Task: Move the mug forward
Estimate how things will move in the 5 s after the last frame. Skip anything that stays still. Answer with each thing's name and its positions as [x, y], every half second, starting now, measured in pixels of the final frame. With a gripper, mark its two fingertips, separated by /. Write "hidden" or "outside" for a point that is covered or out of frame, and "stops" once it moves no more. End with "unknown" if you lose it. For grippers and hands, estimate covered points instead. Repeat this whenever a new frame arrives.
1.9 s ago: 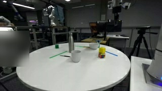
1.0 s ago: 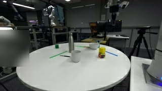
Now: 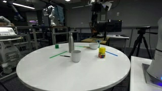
white mug: [76, 56] [76, 56] [76, 56] [76, 56] [76, 56] [77, 56] [77, 57] [77, 57] [78, 56] [84, 48] [88, 43]
gripper: [94, 27]/[92, 27] [87, 35]/[85, 37] [81, 42]/[80, 44] [78, 45]/[76, 47] [79, 51]/[77, 54] [77, 55]/[75, 58] [76, 57]/[75, 59] [76, 58]/[75, 59] [77, 56]/[77, 56] [82, 47]/[82, 47] [84, 43]/[84, 44]

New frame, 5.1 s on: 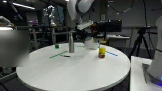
white mug: [89, 43] [88, 41] [88, 40] [87, 39] [87, 39] [86, 41] [83, 43] [81, 45] [79, 47] [77, 50] [76, 53]
gripper: [85, 43]/[84, 43] [84, 41]/[84, 42] [82, 39]/[82, 40] [82, 39]/[81, 40] [82, 39]/[81, 40] [82, 40]/[81, 41] [79, 42]/[78, 42] [77, 44]/[76, 44] [75, 45]/[75, 45] [74, 47]/[73, 47] [74, 51]/[74, 50]

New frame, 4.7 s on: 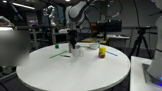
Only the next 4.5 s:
white mug: [76, 51] [76, 54] [76, 56] [77, 58] stops
gripper: [74, 49]/[73, 49] [74, 51]/[73, 51] [73, 53]/[73, 53] [74, 55]/[74, 55] [74, 55]/[74, 55] [74, 55]/[73, 55] [76, 55]/[72, 54] [78, 53]/[72, 52] [78, 47]/[72, 46] [78, 38]/[71, 38]

